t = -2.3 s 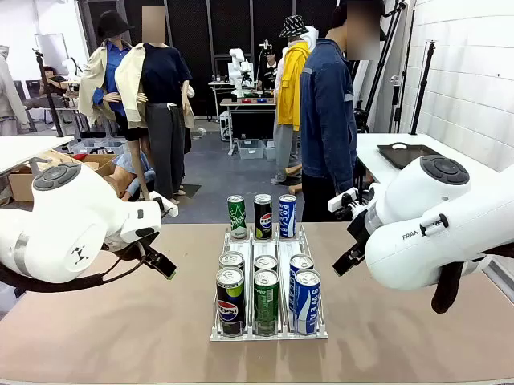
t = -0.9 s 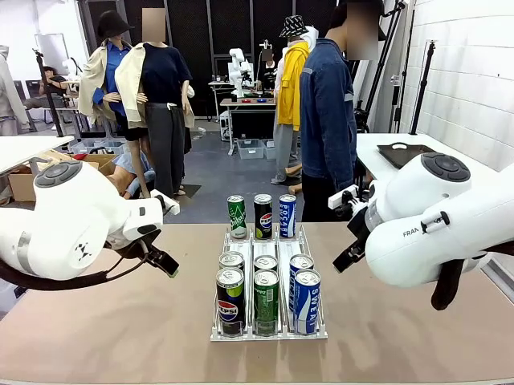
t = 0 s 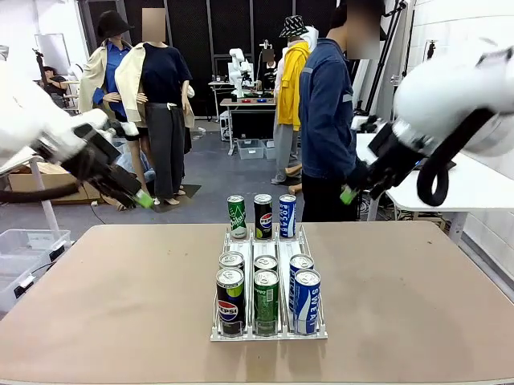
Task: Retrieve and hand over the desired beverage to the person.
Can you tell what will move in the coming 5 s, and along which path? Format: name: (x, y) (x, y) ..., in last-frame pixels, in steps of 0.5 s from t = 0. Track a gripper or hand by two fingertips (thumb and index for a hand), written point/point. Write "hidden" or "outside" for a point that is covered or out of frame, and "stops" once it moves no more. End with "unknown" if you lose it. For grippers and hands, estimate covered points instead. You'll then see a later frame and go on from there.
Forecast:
black serving tray: (414, 156) (414, 156) (415, 156) (388, 143) (341, 148) (295, 154) (273, 163) (265, 168) (262, 170) (264, 174) (266, 178)
hand on the left: outside (406, 155)/(408, 166) (420, 153)/(425, 164) (396, 138)/(398, 150) (323, 138)/(318, 156) (262, 142)/(248, 159) (240, 149)/(223, 165) (232, 155)/(215, 171) (229, 157)/(210, 174) (230, 160)/(212, 176) (229, 166)/(214, 180)
hand on the right: outside (385, 132)/(390, 135) (391, 135)/(396, 138) (399, 123)/(404, 131) (361, 129)/(372, 139) (328, 137)/(341, 149) (317, 147)/(325, 161) (311, 153)/(319, 167) (309, 155)/(317, 168) (310, 161)/(317, 172) (312, 169)/(318, 178)
robot's left gripper: (148, 207)/(131, 206) (109, 191)/(100, 204) (77, 169)/(76, 190) stops
robot's right gripper: (372, 198)/(345, 201) (422, 176)/(403, 162) (476, 176)/(471, 153) (485, 197)/(484, 174) stops

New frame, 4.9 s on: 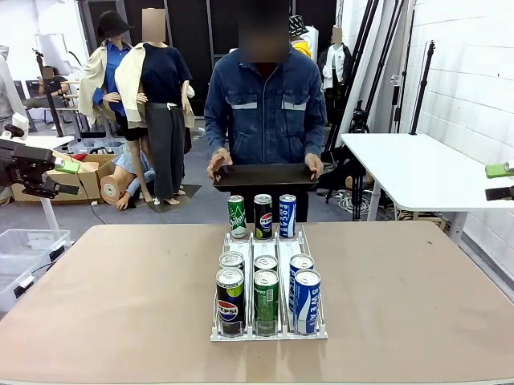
black serving tray: (266, 177) (266, 183) (263, 186) (260, 188) stops
blue Pocari Sweat can: (288, 217) (288, 217) (288, 217) (288, 217) (288, 212) (289, 190) (291, 168) (295, 143) (295, 140) (294, 143) (294, 152)
hand on the left: (231, 164)/(214, 179) (222, 174)/(214, 187) (216, 184)/(211, 189) (213, 184)/(208, 189) stops
hand on the right: (312, 168)/(318, 176) (312, 176)/(316, 184) (306, 182)/(322, 200) (279, 209)/(301, 220) (278, 209)/(298, 216) (279, 188)/(299, 196) (280, 168)/(300, 175) (284, 144)/(304, 141) (284, 141)/(304, 137) (283, 144)/(304, 141) (283, 153)/(303, 151)

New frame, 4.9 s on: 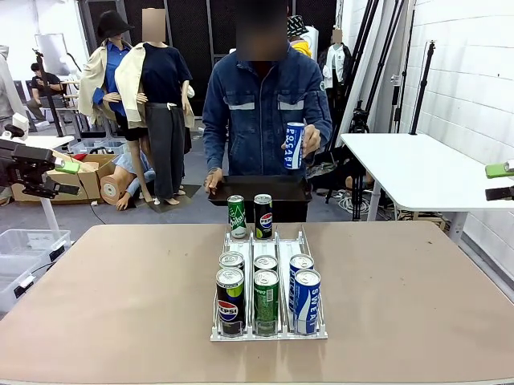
blue Pocari Sweat can: (294, 146) (293, 175) (289, 209) (289, 211) (288, 214) stops
hand on the right: (283, 148)/(303, 144) (283, 176)/(304, 177) (279, 207)/(300, 211) (287, 197)/(303, 204) (295, 188)/(306, 197) (302, 180)/(309, 191) (304, 179)/(310, 190) (307, 178)/(313, 189) (312, 177)/(317, 188) (312, 177)/(317, 188) outside
robot's right gripper: (485, 196)/(486, 173) (485, 196)/(486, 173) (485, 196)/(486, 173) (486, 196)/(486, 173) (486, 196)/(486, 173) (469, 196)/(467, 175) (424, 217)/(416, 206) (376, 240)/(359, 242) (349, 247)/(330, 258) (334, 235)/(315, 251) (324, 238)/(303, 259)

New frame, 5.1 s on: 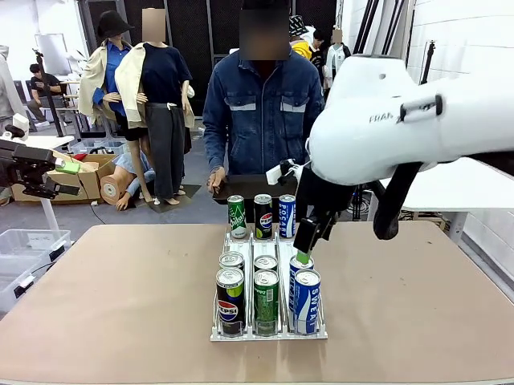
robot's right gripper: (323, 239)/(302, 261) (323, 238)/(294, 260) (330, 251)/(298, 270) (334, 256)/(299, 273) (329, 264)/(293, 277) (330, 271)/(294, 284) (329, 278)/(293, 291) (325, 283)/(290, 295) (323, 287)/(290, 299) (317, 292)/(296, 299) (318, 292)/(297, 299)

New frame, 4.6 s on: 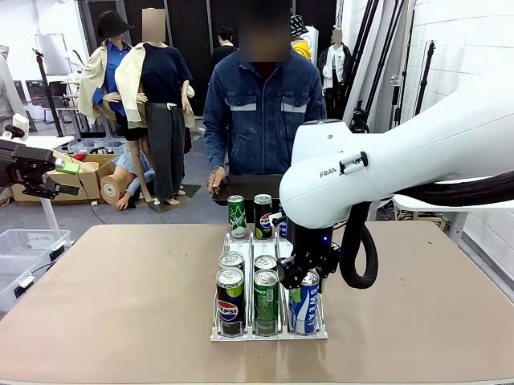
black serving tray: (265, 188) (265, 188) (265, 188) (264, 188) (263, 188) (263, 188) (263, 188) (263, 186) (264, 183) (269, 172) (272, 165)
blue Pocari Sweat can: (304, 302) (304, 302) (303, 289) (308, 242) (335, 186) (373, 158) (409, 163) (424, 174) (427, 181) stops
blue Pocari Sweat can: hidden hidden (301, 286) (304, 295) (305, 301) stops
hand on the left: (215, 187)/(211, 192) (215, 187)/(211, 192) (214, 187)/(210, 192) (214, 187)/(210, 192) (214, 186)/(210, 192) (214, 186)/(210, 192) (213, 186)/(209, 192) (214, 183)/(210, 190) (216, 180)/(211, 186) (221, 165)/(215, 175) (219, 157)/(210, 168)
hand on the right: outside outside outside outside (309, 177)/(316, 188) (309, 177)/(316, 188) (309, 177)/(315, 188) (309, 175)/(316, 187) (311, 173)/(317, 185) (317, 159)/(324, 174) (322, 149)/(333, 166)
robot's right gripper: (318, 292)/(296, 299) (318, 292)/(297, 299) (316, 283)/(295, 290) (315, 233)/(293, 240) (346, 172)/(325, 177) (390, 142)/(370, 145) (424, 148)/(405, 150) (444, 170)/(425, 172) stops

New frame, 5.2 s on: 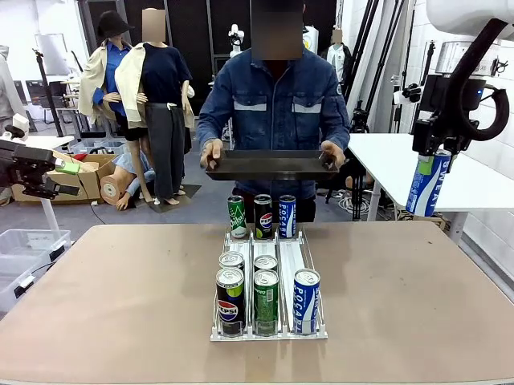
black serving tray: (272, 164) (271, 181) (270, 198) (268, 214) (268, 216) (267, 218) (267, 219) stops
blue Pocari Sweat can: (428, 183) (407, 182) (386, 180) (365, 179) (331, 183) (308, 189) (295, 194) (292, 198) (290, 202) stops
hand on the left: (216, 156)/(206, 167) (210, 173)/(198, 183) (204, 190)/(190, 200) (198, 206)/(181, 217) (198, 207)/(181, 218) (196, 208)/(181, 219) stops
hand on the right: (324, 148)/(337, 164) (329, 162)/(341, 177) (334, 176)/(345, 190) (339, 190)/(349, 203) (340, 193)/(354, 210) (339, 193)/(354, 212) (339, 194)/(353, 214) (339, 195)/(353, 215) stops
robot's right gripper: (443, 172)/(425, 174) (443, 172)/(425, 174) (429, 172)/(411, 174) (379, 167)/(362, 170) (338, 170)/(322, 174) (316, 176)/(301, 182) (302, 184)/(287, 189) (300, 186)/(285, 192) (301, 191)/(286, 196) (302, 187)/(287, 192) (304, 171)/(282, 179)

